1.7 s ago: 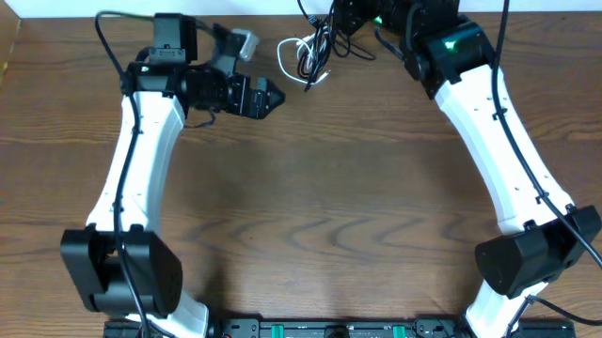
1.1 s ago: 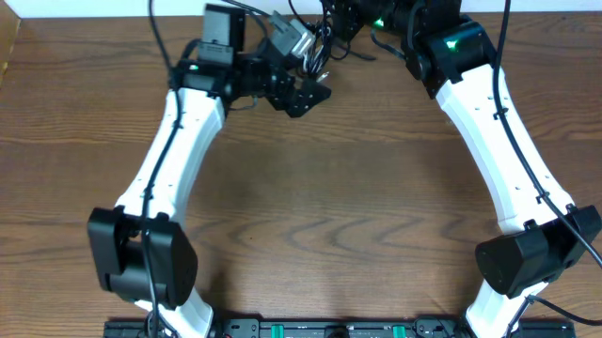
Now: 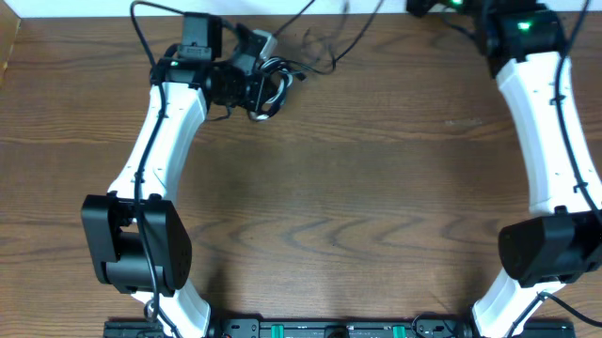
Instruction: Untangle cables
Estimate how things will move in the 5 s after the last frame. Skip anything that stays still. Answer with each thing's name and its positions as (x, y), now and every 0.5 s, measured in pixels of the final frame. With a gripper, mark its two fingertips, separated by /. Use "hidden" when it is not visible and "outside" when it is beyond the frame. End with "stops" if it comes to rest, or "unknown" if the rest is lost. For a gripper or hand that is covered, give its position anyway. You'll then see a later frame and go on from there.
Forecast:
long black cable: (325, 52) (334, 49) (363, 65) (381, 79) (381, 89) (379, 97) (369, 101) (369, 101) (369, 101) (371, 100) (374, 101)
short black cable: (274, 89) (237, 122) (230, 125) (224, 128) (220, 132) (217, 135) (217, 135) (217, 135) (217, 135) (226, 136) (239, 137)
white cable: (270, 90) (235, 127) (223, 136) (214, 140) (212, 139) (210, 138) (211, 138) (211, 138) (211, 138) (220, 139) (233, 140)
robot's left gripper: (276, 89)/(277, 89) (241, 120)/(242, 120) (210, 126)/(233, 122) (195, 122)/(221, 112) (211, 138)/(212, 138) (195, 147)/(197, 146) (195, 149)/(198, 147) (195, 149)/(198, 147) (195, 149)/(198, 147) (204, 150)/(206, 149) (222, 150)/(224, 148)
robot's right gripper: outside outside outside (538, 6)/(538, 6) (558, 22)/(558, 22) (529, 69)/(529, 69) (500, 85)/(524, 87) (470, 19)/(500, 18) (342, 62)/(361, 42) (314, 76)/(314, 76) (300, 110)/(303, 94)

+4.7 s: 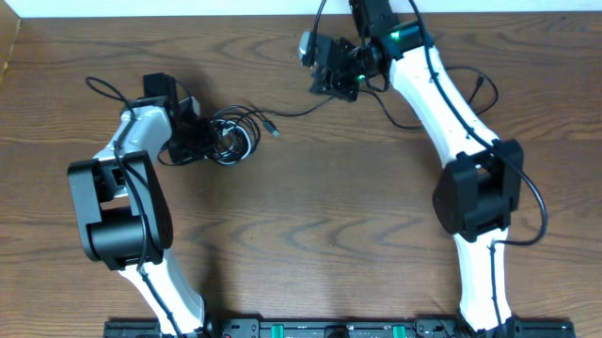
long black cable: (373, 100) (374, 101) (374, 101) (373, 100) (373, 100) (374, 102) (374, 103) (391, 106) (407, 110) (423, 113) (440, 112)
short black cable: (235, 136) (241, 137) (243, 138) (243, 138) (243, 138) (243, 138) (243, 138) (242, 136) (241, 134) (241, 132) (198, 143)
white cable: (229, 140) (236, 141) (238, 142) (238, 142) (238, 142) (238, 142) (238, 142) (240, 144) (241, 146) (243, 147) (201, 156)
robot's left gripper: (216, 150)/(219, 148) (222, 150)/(225, 149) (223, 151)/(226, 150) (223, 151)/(226, 150) (223, 151)/(226, 150) (223, 151)/(226, 149) (223, 151)/(226, 149) (223, 151)/(226, 149) (225, 150)/(229, 149) (219, 151)/(222, 149) (170, 163)/(176, 156)
robot's right gripper: (311, 92)/(313, 80) (293, 114)/(297, 95) (300, 105)/(300, 105) (305, 86)/(309, 78) (286, 118)/(291, 105) (294, 130)/(297, 118) (297, 113)/(297, 112) (310, 109)/(310, 109) (408, 95)/(408, 95) (489, 101)/(489, 101) (520, 109)/(520, 109)

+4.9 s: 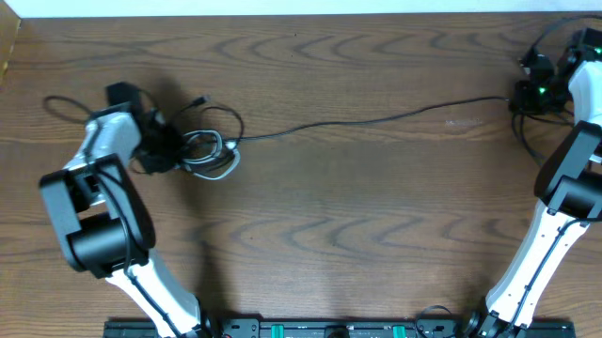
long black cable: (437, 113) (450, 111) (468, 116) (470, 120) (475, 126) (485, 124) (495, 123) (509, 123) (540, 129) (564, 133) (560, 133)
short black cable: (207, 138) (165, 164) (147, 167) (169, 160) (185, 150) (190, 149) (195, 147) (199, 145) (200, 144) (207, 142) (237, 131)
white cable: (210, 153) (168, 170) (149, 174) (159, 167) (174, 161) (178, 159) (182, 158) (186, 157) (187, 156) (194, 154) (224, 144)
robot's left gripper: (182, 159)/(187, 154) (136, 177)/(140, 169) (121, 186)/(125, 177) (141, 175)/(147, 165) (159, 167)/(166, 158) (169, 165)/(176, 156) (172, 164)/(180, 155) (172, 164)/(180, 155) (172, 164)/(180, 155) (183, 161)/(191, 153) (219, 156)/(234, 143)
robot's right gripper: (516, 108)/(516, 108) (547, 113)/(547, 113) (560, 112)/(561, 112) (512, 58)/(549, 55) (397, 66)/(427, 54) (312, 102)/(337, 94) (312, 140)/(313, 139) (357, 91)/(357, 91) (463, 82)/(463, 82) (493, 92)/(515, 93) (481, 87)/(528, 87)

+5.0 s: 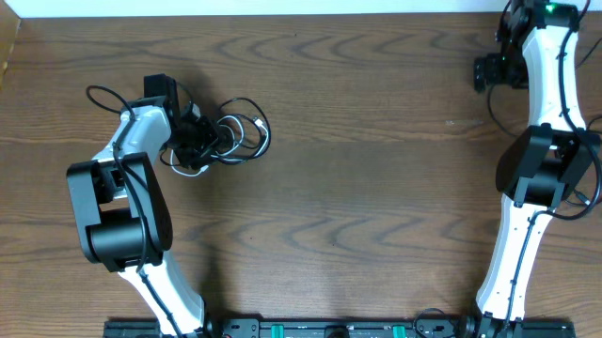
robot's left gripper: (219, 156)/(234, 143) (198, 139)/(224, 115) (182, 155)/(211, 131) (198, 152)/(201, 150) (199, 152)/(200, 151) (198, 153)/(201, 150) (198, 153)/(201, 150) (197, 150)/(200, 147) (197, 150)/(201, 147) (198, 156)/(205, 150) (196, 151)/(205, 144)
robot's right gripper: (481, 87)/(528, 87) (413, 44)/(449, 42) (318, 73)/(345, 59) (283, 107)/(283, 107) (273, 115)/(295, 94) (268, 112)/(292, 88) (267, 112)/(290, 89) (260, 115)/(279, 94) (254, 118)/(270, 97) (242, 136)/(260, 111) (242, 151)/(260, 126)

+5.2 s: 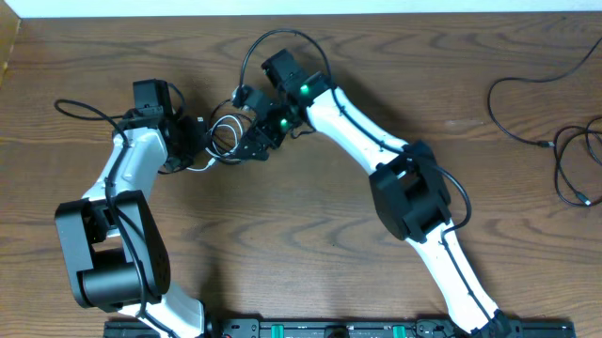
short black cable: (237, 131) (237, 131) (239, 131) (239, 131) (239, 131) (239, 131) (241, 130) (249, 125) (259, 116) (263, 110) (267, 105)
white cable: (227, 142) (227, 142) (228, 142) (229, 141) (229, 140) (229, 140) (221, 144) (210, 151) (203, 158) (198, 162) (194, 165)
robot's left gripper: (196, 149)/(205, 141) (196, 151)/(206, 143) (197, 154)/(212, 142) (202, 151)/(221, 136) (199, 146)/(219, 131) (208, 148)/(216, 141) (187, 152)/(188, 151) (137, 178)/(138, 176) (124, 188)/(125, 186) stops
robot's right gripper: (237, 156)/(254, 130) (224, 171)/(236, 147) (234, 155)/(234, 155) (235, 154)/(235, 154) (235, 153)/(235, 153) (235, 153)/(235, 153) (237, 151)/(237, 151) (248, 140)/(248, 140) (267, 119)/(267, 119) (293, 95)/(293, 95) (277, 102)/(304, 87)

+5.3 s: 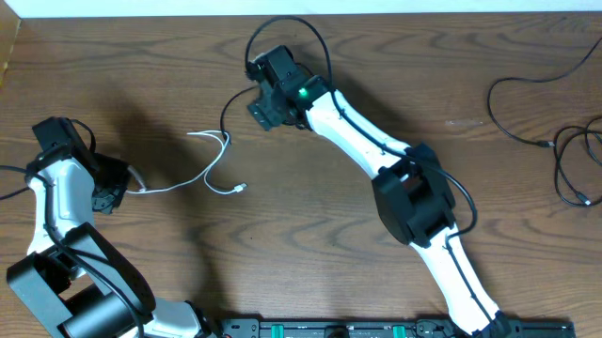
short black cable: (270, 101) (273, 102) (274, 103) (275, 105) (275, 105) (275, 105) (275, 105) (275, 105) (275, 105) (271, 108) (264, 114)
white cable: (191, 167) (213, 156) (216, 157) (218, 158) (218, 158) (218, 158) (218, 158) (218, 158) (218, 158) (217, 160) (215, 163)
robot's left gripper: (123, 192)/(127, 182) (131, 181)/(147, 150) (152, 165)/(173, 138) (158, 160)/(182, 135) stops
robot's right gripper: (255, 113)/(283, 91) (220, 135)/(244, 110) (214, 138)/(234, 115) (226, 135)/(245, 117) (246, 142)/(254, 135) (244, 138)/(249, 133) (232, 139)/(240, 132) (234, 140)/(235, 140) (218, 145)/(225, 138) (224, 138)/(234, 129) (217, 155)/(217, 155)

